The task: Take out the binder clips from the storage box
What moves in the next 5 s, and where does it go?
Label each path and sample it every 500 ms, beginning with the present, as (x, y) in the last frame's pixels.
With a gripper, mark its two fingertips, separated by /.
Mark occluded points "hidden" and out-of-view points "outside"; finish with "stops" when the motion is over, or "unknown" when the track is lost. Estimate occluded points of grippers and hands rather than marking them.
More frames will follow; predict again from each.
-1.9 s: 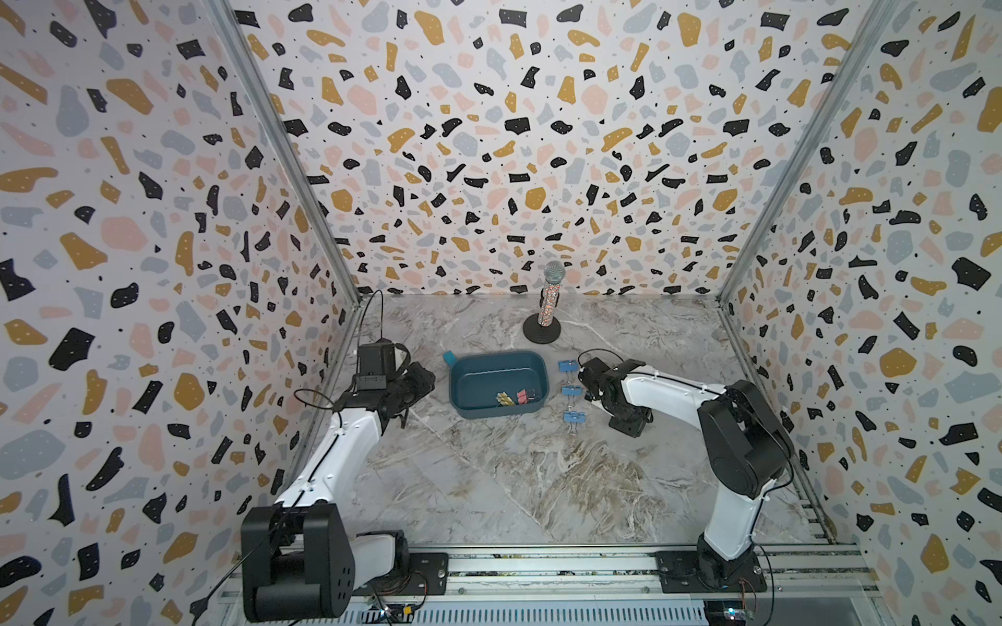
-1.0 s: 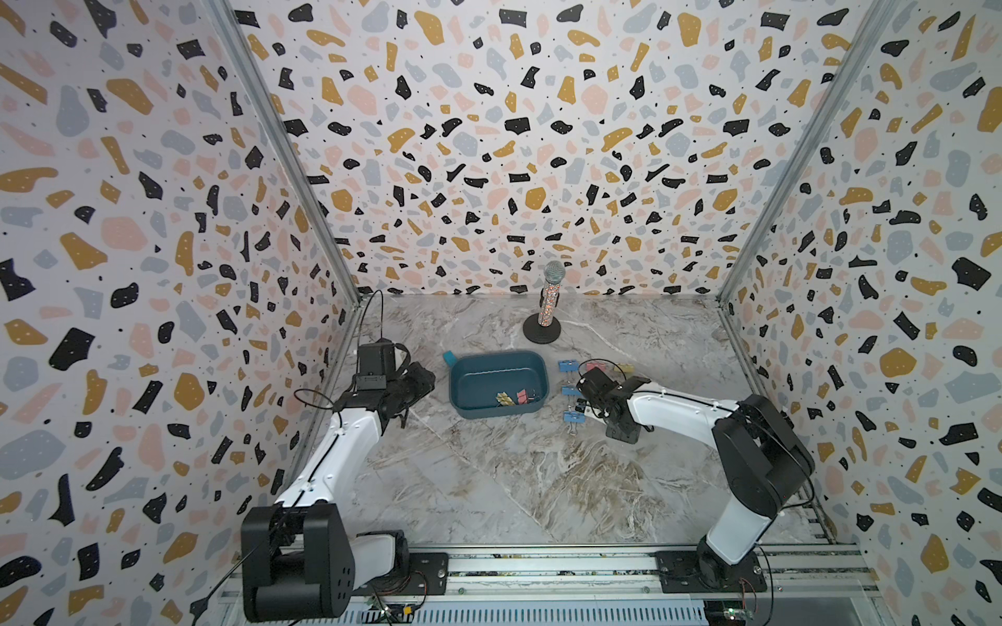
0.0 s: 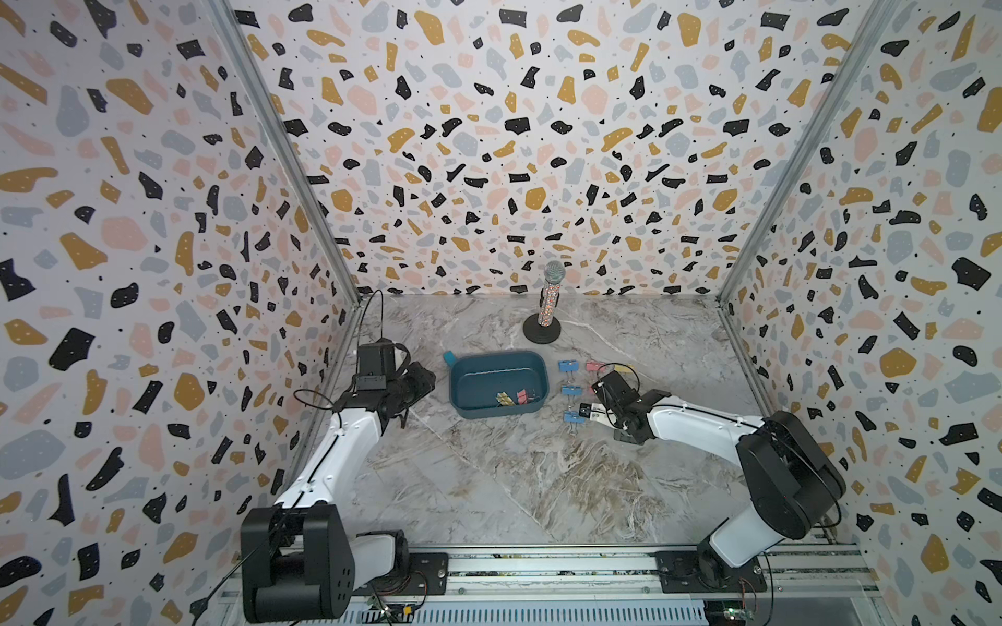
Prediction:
robot's right gripper: (634, 418)/(634, 417) (634, 423)/(634, 418) (632, 429)/(634, 420) (626, 408)/(632, 390) (608, 405)/(616, 384) (575, 389)/(583, 370) (536, 361)/(541, 345) (527, 352)/(534, 340) (527, 375)/(534, 365) (528, 388)/(535, 380) (529, 390)/(536, 383)

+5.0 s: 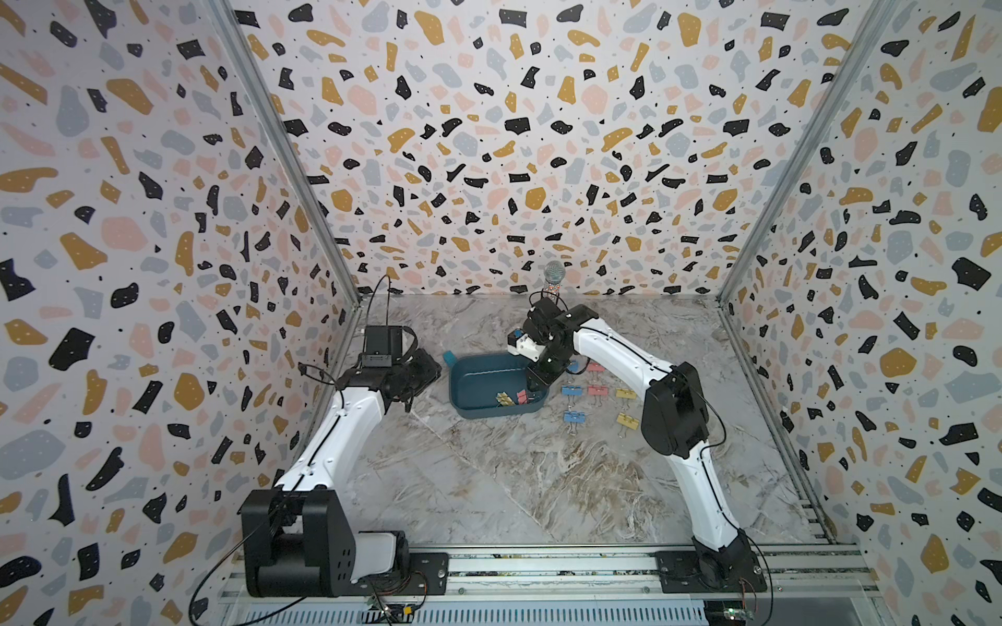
red binder clip: (523, 398) (523, 398) (523, 398) (518, 387) (515, 376) (515, 363) (540, 360) (565, 357) (585, 376) (595, 391) (598, 400)
robot's right gripper: (529, 390)/(536, 383) (527, 396)/(534, 389) (528, 401)/(534, 394) (527, 396)/(528, 396) (520, 379)/(520, 378) (521, 366)/(522, 365) (541, 360)/(542, 360) (567, 367)/(568, 367) (588, 387)/(589, 387) (595, 398)/(596, 398) (598, 406)/(598, 407)

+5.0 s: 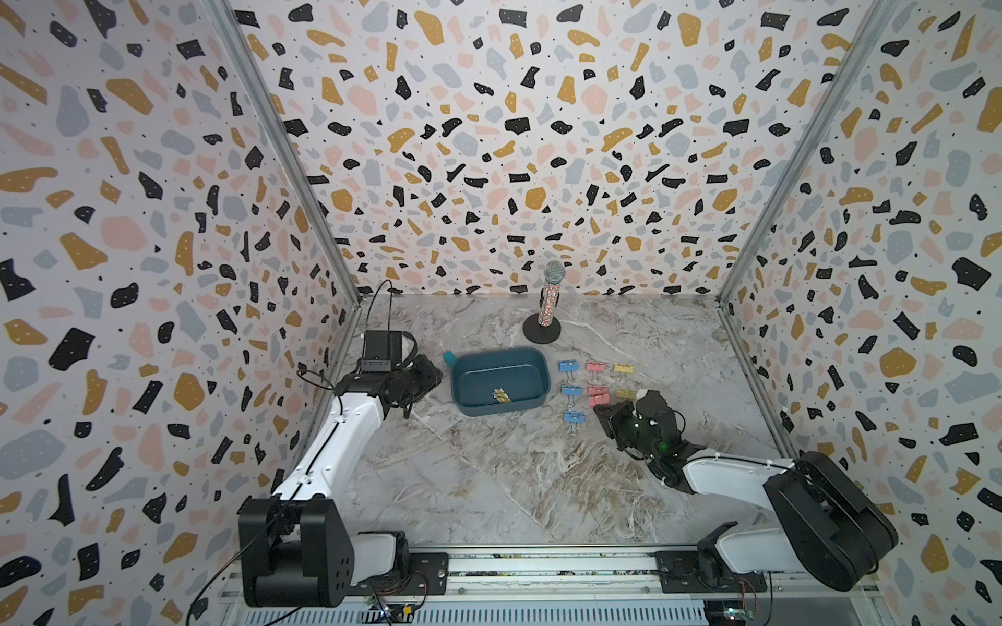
robot's right gripper: (598, 407)/(598, 408) (597, 410)/(597, 411) (597, 411)/(597, 412) (597, 414)/(597, 415) (597, 414)/(597, 419) (597, 412)/(598, 422) (596, 411)/(598, 422) (583, 369)/(589, 377) (533, 375)/(543, 374) (500, 388)/(509, 383) (489, 396)/(497, 388)

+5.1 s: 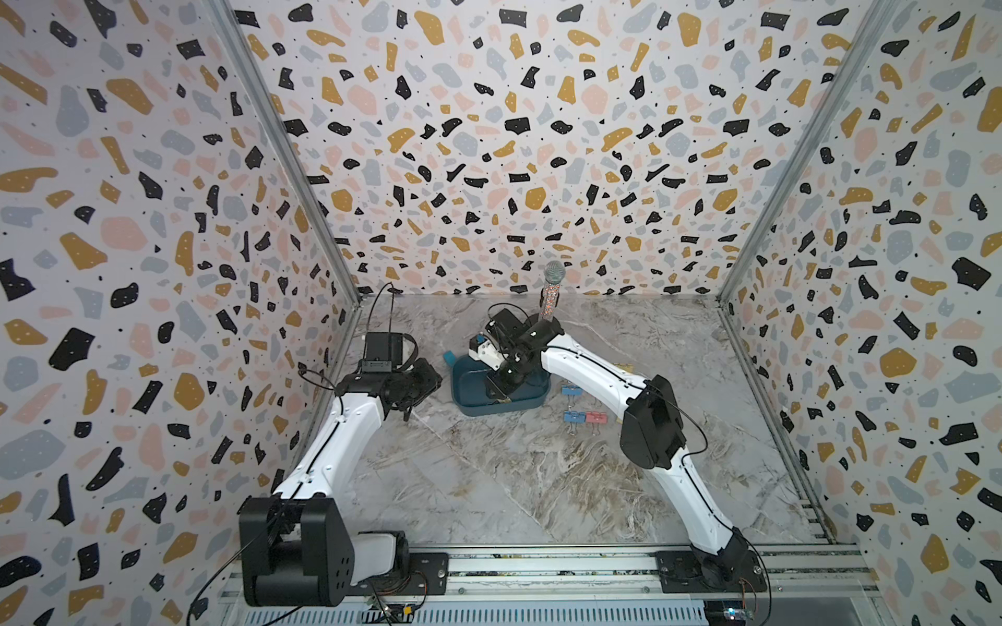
yellow binder clip: (501, 396) hidden hidden hidden hidden (496, 393) (523, 367) (555, 335) (615, 342) (649, 352) (658, 356)
robot's right gripper: (488, 396)/(496, 389) (489, 401)/(498, 392) (488, 403)/(497, 394) (492, 401)/(499, 394) (495, 392)/(498, 390) (499, 387)/(500, 386) (511, 356)/(511, 355) (549, 324)/(550, 323) (625, 343)/(625, 342) (661, 348)/(661, 347) (662, 353)/(662, 353)

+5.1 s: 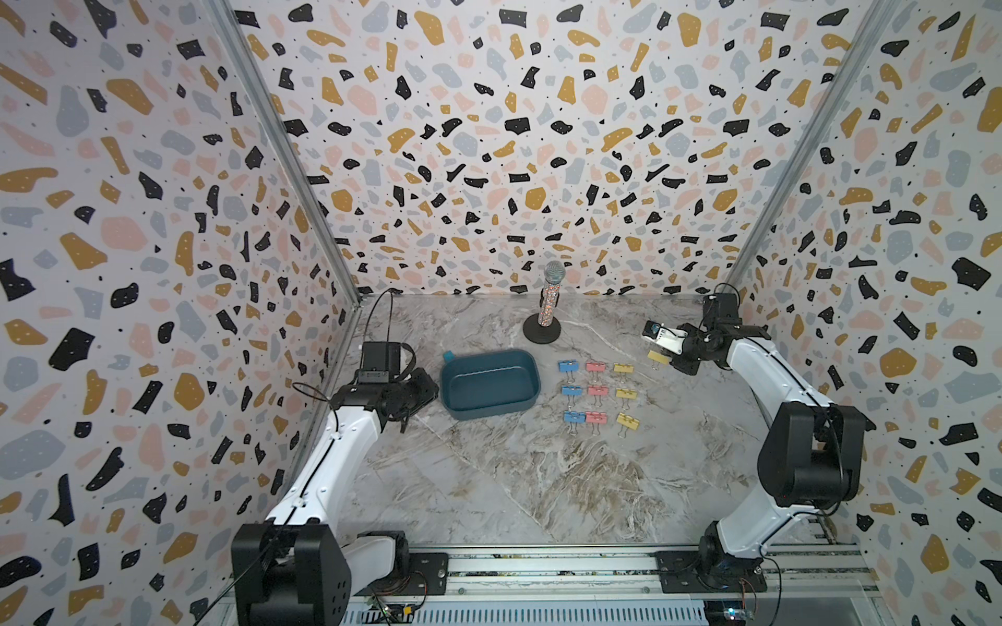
yellow binder clip: (659, 357) (656, 368) (651, 372) stops
robot's left gripper: (428, 395)/(438, 388) (428, 394)/(437, 388) (427, 394)/(436, 388) (426, 395)/(436, 388) (426, 396)/(436, 390) (421, 397)/(432, 390) (389, 397)/(423, 379) (366, 408)/(407, 394) (375, 409)/(415, 398) (396, 398)/(435, 394) (396, 396)/(435, 393)
robot's right gripper: (664, 353)/(664, 352) (659, 364)/(659, 363) (655, 369)/(655, 368) (655, 372)/(655, 371) (653, 380)/(654, 369) (650, 382)/(657, 357) (653, 371)/(679, 343) (643, 397)/(675, 385) (645, 394)/(679, 387) (651, 391)/(687, 386) (653, 393)/(689, 389)

